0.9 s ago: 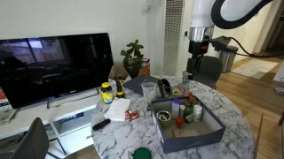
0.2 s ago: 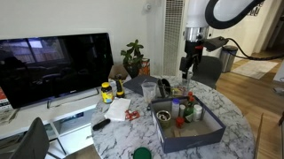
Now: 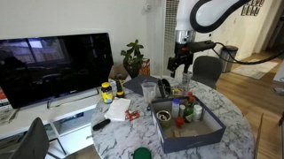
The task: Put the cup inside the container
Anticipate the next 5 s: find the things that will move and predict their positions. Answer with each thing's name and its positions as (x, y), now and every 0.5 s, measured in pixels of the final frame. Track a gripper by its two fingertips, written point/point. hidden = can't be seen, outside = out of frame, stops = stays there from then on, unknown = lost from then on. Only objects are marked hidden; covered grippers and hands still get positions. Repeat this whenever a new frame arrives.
clear plastic cup: (149, 92) (149, 92) (149, 92) (149, 92) (149, 92) (150, 93) (143, 89) (145, 61) (175, 61) (180, 65) (179, 69)
gripper: (185, 73)/(173, 77) (174, 78)/(161, 79) (172, 79)/(159, 79) (167, 88)/(155, 85) (161, 91)/(152, 87) (159, 92)/(156, 91) (151, 88)/(150, 88) (151, 60)/(151, 59) (185, 58)/(184, 58) (192, 65)/(191, 65) (192, 67)/(191, 66)

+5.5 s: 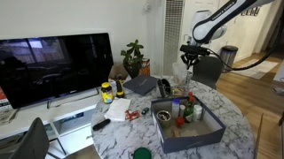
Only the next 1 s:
clear plastic cup: (179, 73) (178, 79) (177, 86)

